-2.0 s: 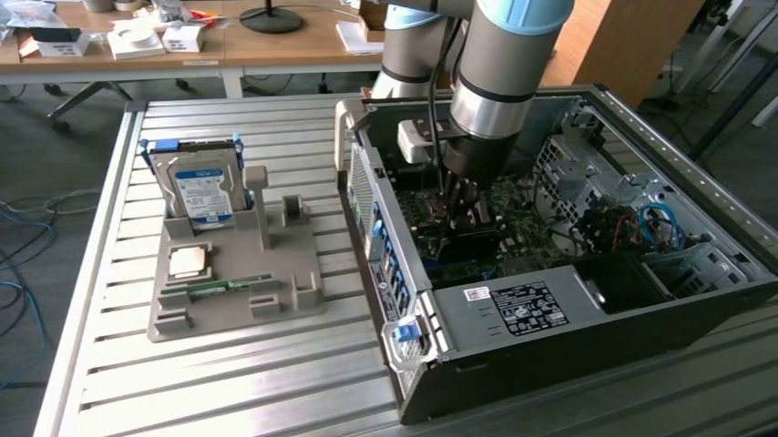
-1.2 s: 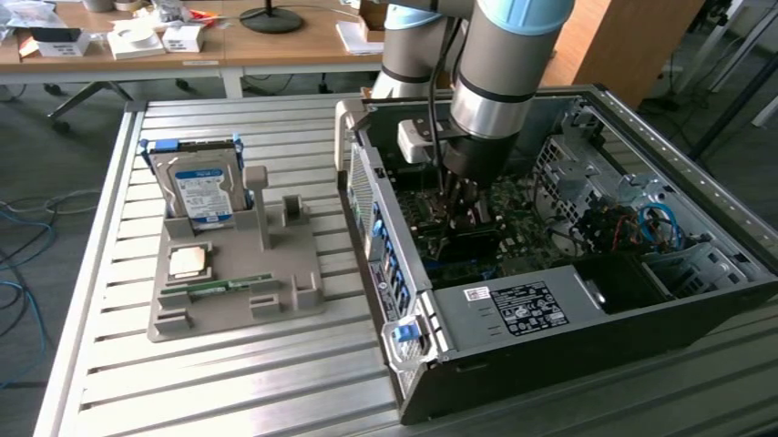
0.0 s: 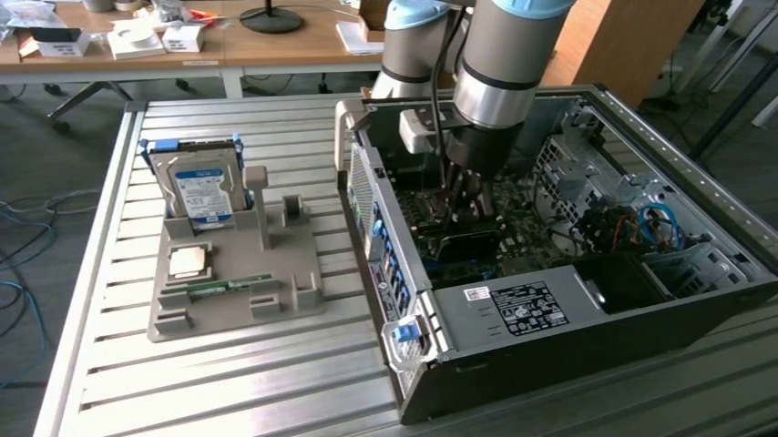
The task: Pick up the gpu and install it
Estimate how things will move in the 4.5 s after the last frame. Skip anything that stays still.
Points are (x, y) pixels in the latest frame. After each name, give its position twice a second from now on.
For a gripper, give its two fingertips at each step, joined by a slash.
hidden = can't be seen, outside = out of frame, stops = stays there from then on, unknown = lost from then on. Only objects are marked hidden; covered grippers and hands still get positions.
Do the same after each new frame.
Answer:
gripper: (451, 222)/(451, 222) (452, 219)/(452, 219) (453, 216)/(453, 216) (453, 216)/(453, 216) (455, 215)/(455, 216) (458, 215)/(458, 215) (459, 211)/(459, 211) (462, 204)/(462, 205) (463, 199)/(464, 200) (464, 196)/(465, 196)

